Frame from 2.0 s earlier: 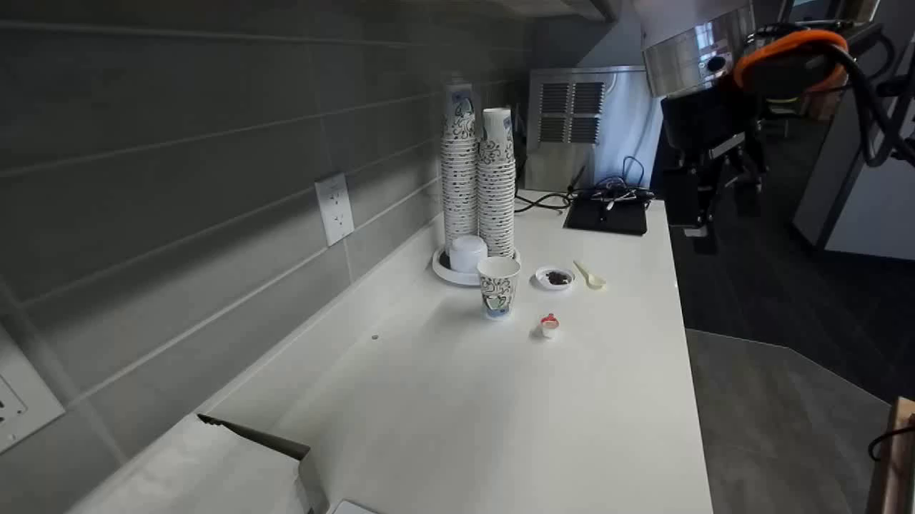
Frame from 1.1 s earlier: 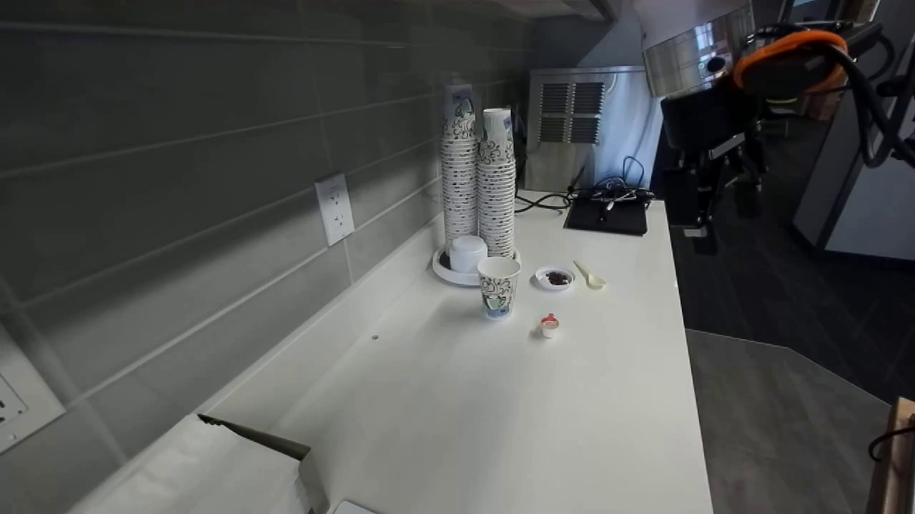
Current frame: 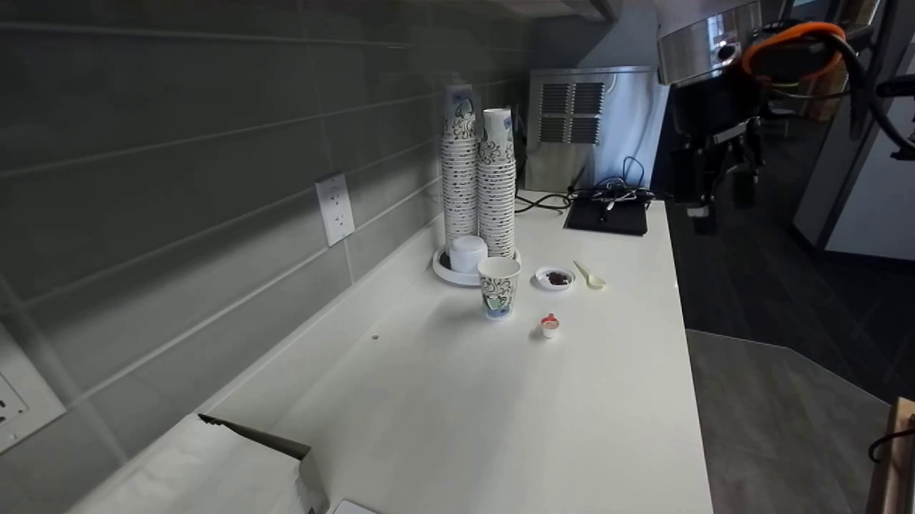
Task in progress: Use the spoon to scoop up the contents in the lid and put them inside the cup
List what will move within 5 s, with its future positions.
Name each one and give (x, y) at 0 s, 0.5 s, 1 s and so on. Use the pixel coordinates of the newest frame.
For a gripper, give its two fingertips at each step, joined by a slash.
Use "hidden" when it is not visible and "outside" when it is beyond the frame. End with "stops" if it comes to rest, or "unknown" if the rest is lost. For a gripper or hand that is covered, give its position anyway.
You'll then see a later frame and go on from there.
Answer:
gripper: (745, 206)/(707, 232) (756, 188)/(723, 195) (724, 191)/(692, 199) (722, 189)/(690, 197) (685, 223)/(649, 225) (644, 246)/(609, 245) (634, 259)/(600, 257) (619, 262)/(584, 260) (618, 261)/(584, 259) (614, 263)/(580, 262) (604, 273)/(582, 272)

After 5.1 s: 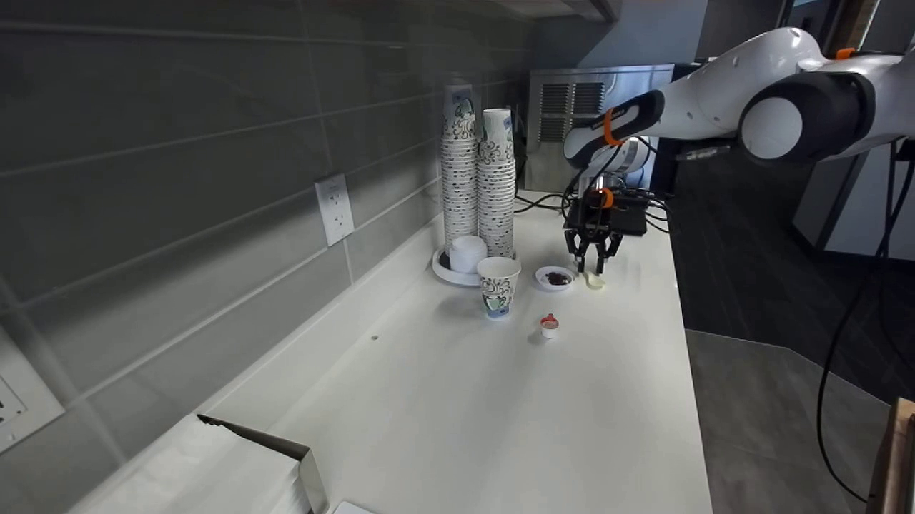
cream plastic spoon: (590, 277) (589, 275) (588, 250) (568, 242) (562, 255) (572, 248) (572, 248) (565, 249) (560, 253) (556, 258) (550, 261)
gripper: (602, 273)/(584, 273) (593, 274)/(588, 274) (592, 249)/(587, 248) (571, 241)/(566, 241) (567, 250)/(561, 250) (575, 244)/(570, 244) (576, 245)/(570, 245) (570, 241)/(565, 241) (563, 250)/(558, 250) (561, 247)/(555, 247) (555, 254)/(550, 254)

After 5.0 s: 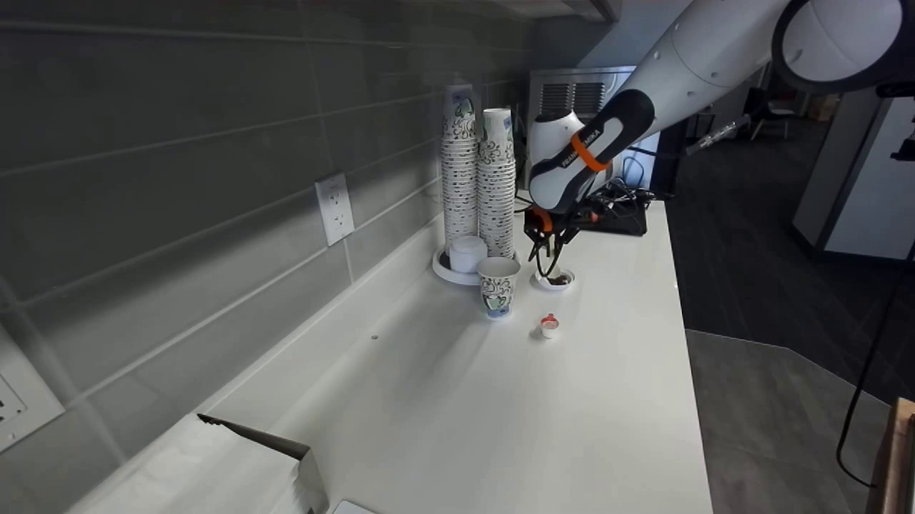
cream plastic spoon: (550, 261) (549, 264) (547, 265) (545, 266) (540, 272) (541, 280) (546, 287) (552, 294) (557, 299) (565, 294) (569, 281)
white lid with dark beans: (555, 278) (555, 280) (551, 280) (548, 281) (545, 285) (547, 291) (553, 298) (559, 304) (564, 310) stops
gripper: (555, 254)/(550, 254) (555, 257)/(550, 257) (553, 258)/(548, 258) (546, 257)/(541, 258) (540, 263)/(535, 264) (542, 272)/(538, 274) (549, 282)/(544, 283) (553, 290)/(548, 292) (558, 296)/(553, 297) (567, 290)/(562, 292) (571, 278)/(566, 280)

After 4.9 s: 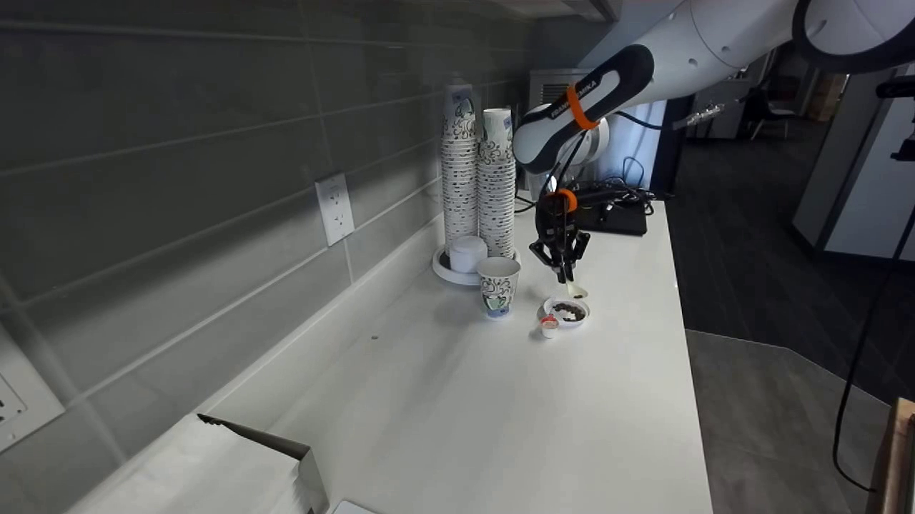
cream plastic spoon: (570, 284) (561, 259) (529, 243) (500, 248) (493, 254) (503, 251) (505, 251) (506, 251) (501, 245) (509, 235) (508, 235)
gripper: (571, 281)/(566, 282) (564, 256)/(558, 257) (535, 244)/(529, 244) (508, 246)/(502, 244) (496, 251)/(490, 249) (516, 244)/(510, 244) (513, 247)/(507, 246) (501, 245)/(495, 244) (503, 236)/(497, 235) (508, 222)/(502, 222) (502, 224)/(497, 224)

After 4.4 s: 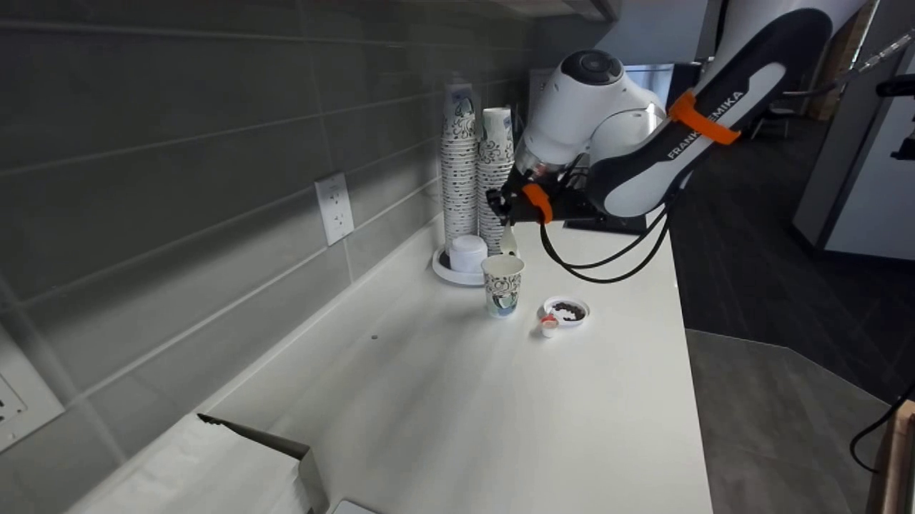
cream plastic spoon: (509, 236) (508, 235) (508, 234) (504, 234) (491, 237) (489, 236) (486, 223) (514, 220) (563, 226) (604, 231) (615, 228)
gripper: (508, 223)/(503, 223) (503, 223)/(498, 223) (502, 224)/(496, 225) (497, 219)/(491, 220) (489, 229)/(483, 230) (489, 227)/(484, 228) (484, 210)/(478, 212) (503, 220)/(497, 220) (559, 218)/(553, 218) (611, 223)/(605, 222) (611, 225)/(606, 223)

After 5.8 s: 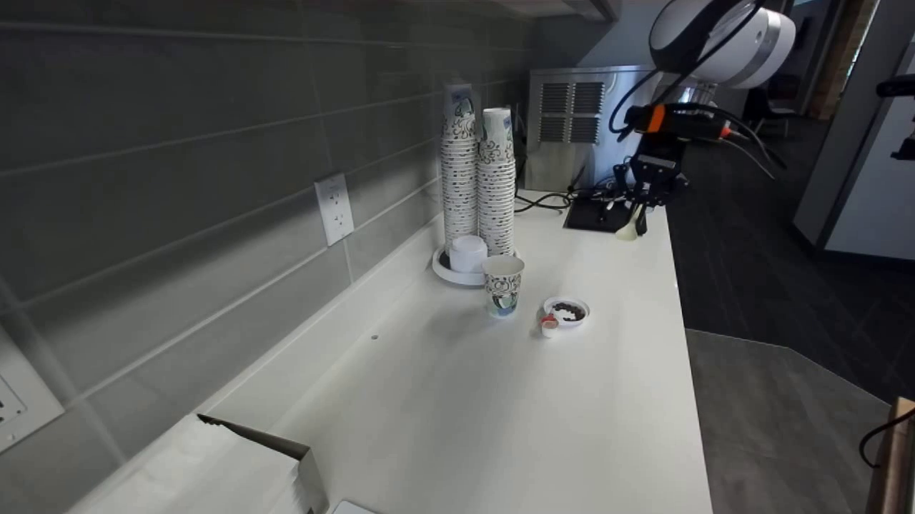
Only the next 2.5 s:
cream plastic spoon: (632, 224) (620, 249) (599, 277) (588, 281) stops
gripper: (638, 225)/(631, 223) (629, 251)/(623, 249) (604, 280)/(599, 278) (603, 271)/(584, 263) (647, 227)/(604, 227) (708, 198)/(657, 214)

